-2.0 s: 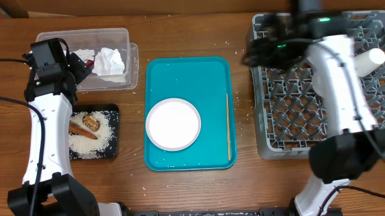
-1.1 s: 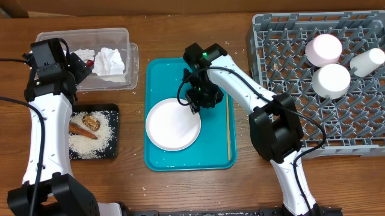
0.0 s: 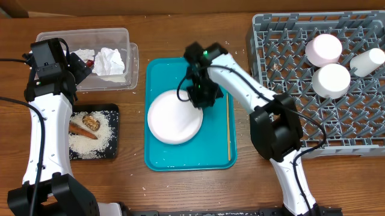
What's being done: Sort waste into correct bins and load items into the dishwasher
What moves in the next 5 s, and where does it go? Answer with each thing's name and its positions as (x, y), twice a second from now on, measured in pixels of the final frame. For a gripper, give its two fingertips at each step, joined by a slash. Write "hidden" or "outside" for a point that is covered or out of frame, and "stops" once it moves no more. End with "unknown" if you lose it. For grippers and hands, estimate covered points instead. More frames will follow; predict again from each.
pale pink plate: (175, 117) (244, 41) (290, 24) (297, 22) (291, 25) (292, 28) (292, 29) (292, 30) (290, 29) (285, 27) hidden
robot's right gripper: (201, 106)/(201, 106) (280, 42)/(280, 42) (331, 27)/(331, 27) (328, 26)/(328, 26) (319, 30)/(319, 30) (319, 32)/(319, 32) (320, 33)/(320, 33) (319, 34)/(319, 34) (319, 33)/(319, 33) (309, 35)/(309, 35) (321, 33)/(321, 33)

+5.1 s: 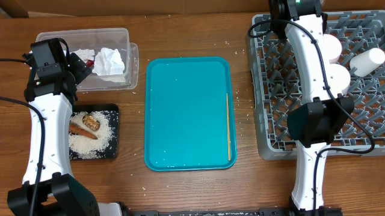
pale pink plate: hidden (313, 23) (304, 27) (306, 27) (307, 27) (304, 27) (306, 30) (305, 39) stops
robot's right gripper: (323, 31)/(323, 31) (338, 34)/(338, 34) (329, 36)/(329, 36) (332, 37)/(332, 37) (329, 38)/(330, 38) (328, 37)/(329, 37) (323, 43)/(324, 43) (312, 39)/(332, 45) (264, 23)/(298, 31) (205, 99)/(230, 97) (206, 124)/(230, 123)

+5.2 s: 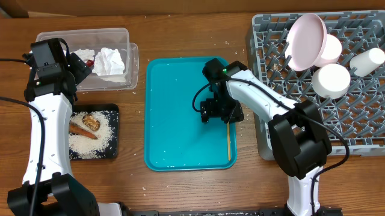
wooden chopstick: (228, 127) (224, 127) (220, 128) (247, 93) (280, 49) (279, 38) (272, 55) (270, 60) stops
robot's right gripper: (206, 123)/(230, 122) (208, 123)/(229, 122) (219, 121)/(220, 121) (226, 99)/(227, 99) (288, 39)/(288, 39) (280, 31)/(280, 31) (266, 42)/(282, 42) (275, 45)/(298, 50) (270, 53)/(292, 58) (262, 63)/(282, 67) (257, 67)/(275, 72)

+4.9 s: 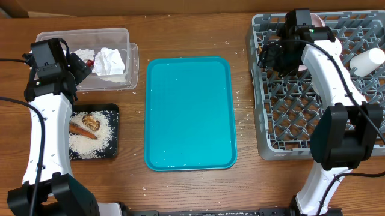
robot's right gripper: (259, 65)/(277, 69) (260, 63)/(279, 69) (268, 89)/(296, 95) (251, 134)/(285, 138) (249, 133)/(283, 138) (242, 108)/(274, 111) (256, 108)/(288, 108) (261, 125)/(289, 122) (271, 122)/(299, 120) (279, 120)/(307, 120) (279, 121)/(310, 120)

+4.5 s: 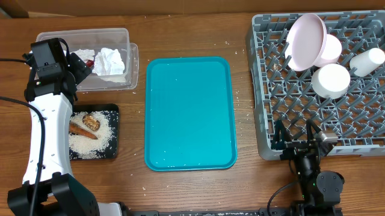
robot's left gripper: (52, 89)/(76, 67) (52, 89)/(76, 67) (52, 89)/(76, 67) (52, 89)/(76, 67) (59, 111)/(85, 90) (79, 113)/(106, 97) (99, 115)/(128, 111) (102, 120)/(133, 118) (101, 128)/(132, 126) stops

